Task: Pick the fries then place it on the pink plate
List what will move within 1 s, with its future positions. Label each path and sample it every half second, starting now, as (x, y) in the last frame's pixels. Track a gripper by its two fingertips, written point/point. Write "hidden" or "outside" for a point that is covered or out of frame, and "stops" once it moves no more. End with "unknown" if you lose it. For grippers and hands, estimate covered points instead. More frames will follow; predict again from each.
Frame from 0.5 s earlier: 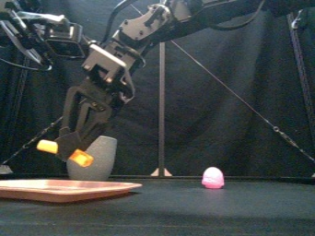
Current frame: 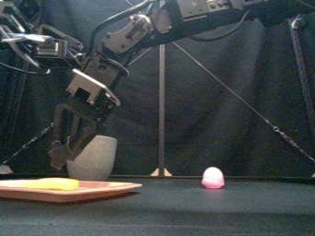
right gripper: (56, 169)/(69, 161) (71, 118)/(83, 128) (146, 65)/(146, 84)

